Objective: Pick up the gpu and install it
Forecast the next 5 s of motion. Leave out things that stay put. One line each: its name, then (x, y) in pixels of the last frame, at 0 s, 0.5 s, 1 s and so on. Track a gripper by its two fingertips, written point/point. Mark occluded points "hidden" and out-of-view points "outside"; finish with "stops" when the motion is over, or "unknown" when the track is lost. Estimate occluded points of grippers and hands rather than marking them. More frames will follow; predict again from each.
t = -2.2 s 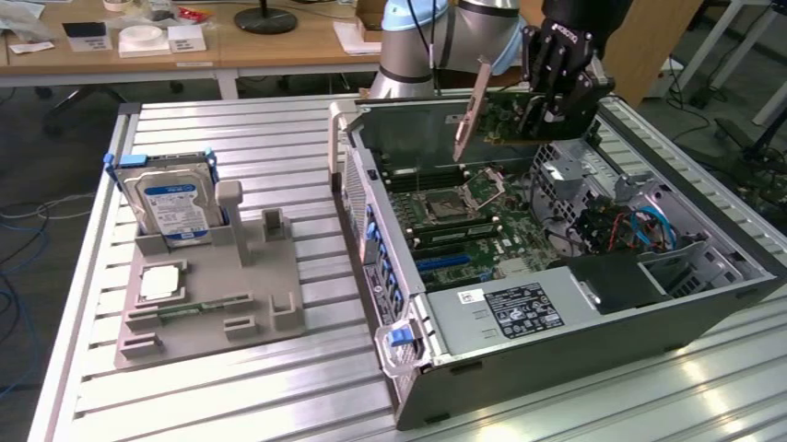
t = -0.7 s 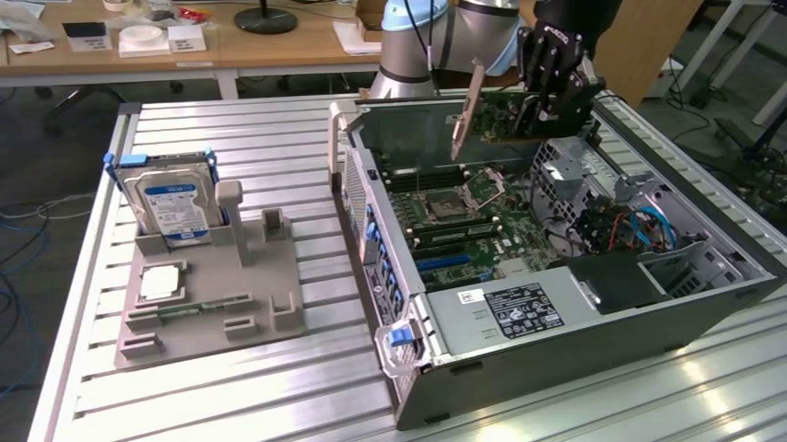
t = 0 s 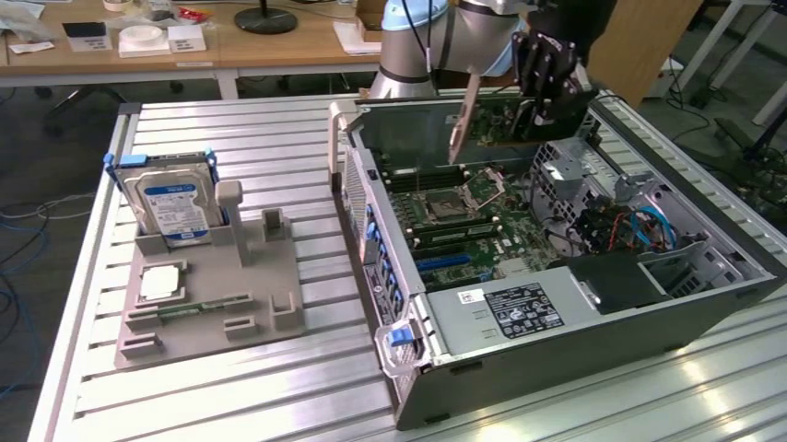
graphics card with metal bracket: (520, 120) (519, 122) (518, 123) (517, 124) (517, 125) (516, 125) (516, 127) (515, 129) stops

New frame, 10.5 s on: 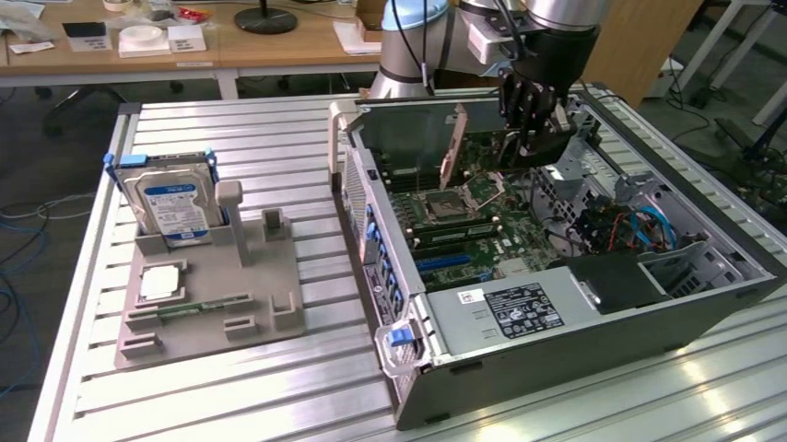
graphics card with metal bracket: (508, 150) (502, 151) (497, 155) (494, 161) (493, 165) (491, 169) (490, 173) (487, 176) (483, 180) (480, 184) (476, 187)
black two-finger gripper: (503, 163)/(503, 153) (498, 165)/(498, 155) (493, 168)/(493, 158) (491, 173)/(491, 163) (489, 178)/(489, 168) (488, 182)/(488, 172) (487, 185)/(487, 175) (485, 188)/(485, 178) (481, 192)/(481, 182) (478, 195)/(478, 185) (475, 198)/(475, 188)

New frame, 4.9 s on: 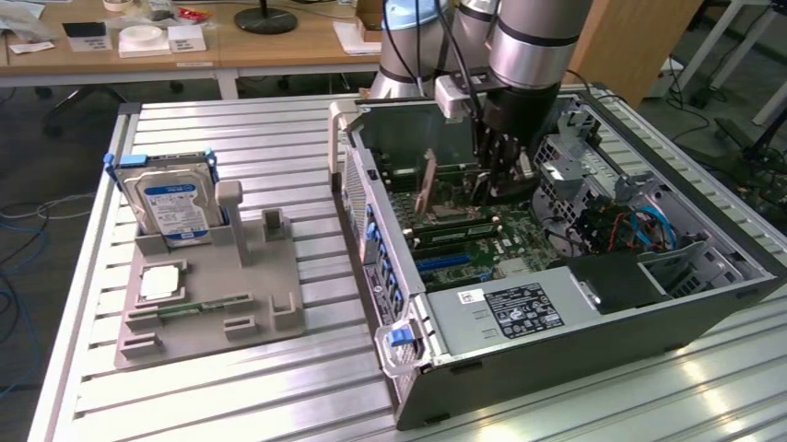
graphics card with metal bracket: (477, 187) (474, 187) (472, 190) (471, 193) (471, 198) (470, 203) (467, 206) (464, 210) (463, 214) (461, 217) (461, 221)
black two-finger gripper: (476, 198)/(476, 188) (473, 199)/(473, 189) (472, 201)/(472, 191) (472, 204)/(472, 194) (473, 208)/(473, 198) (471, 212)/(471, 203) (468, 215)/(468, 205) (465, 219)/(465, 209) (464, 223)/(464, 213) (462, 225)/(462, 216) (461, 229)/(461, 219)

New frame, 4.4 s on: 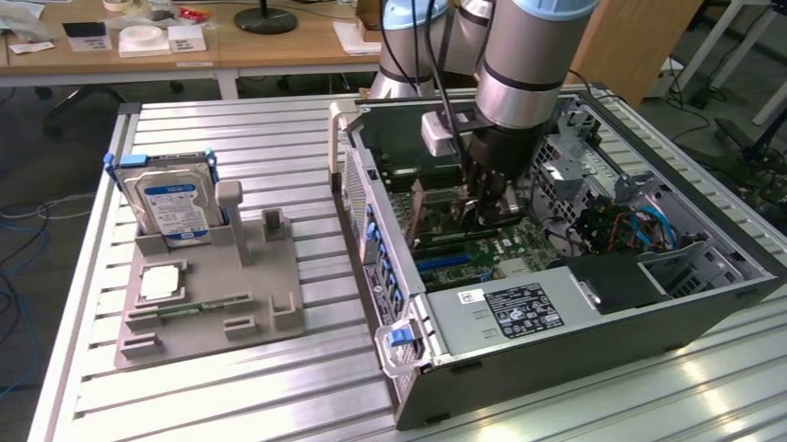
graphics card with metal bracket: (461, 216) (461, 220) (460, 223) (457, 227) (454, 230) (451, 233) (448, 235) (446, 237) (443, 238) stops
black two-finger gripper: (462, 225)/(462, 215) (462, 229)/(462, 219) (460, 232)/(460, 222) (457, 235)/(457, 225) (454, 237)/(454, 228) (452, 240)/(452, 230) (449, 242)/(449, 232) (447, 243)/(447, 233) stops

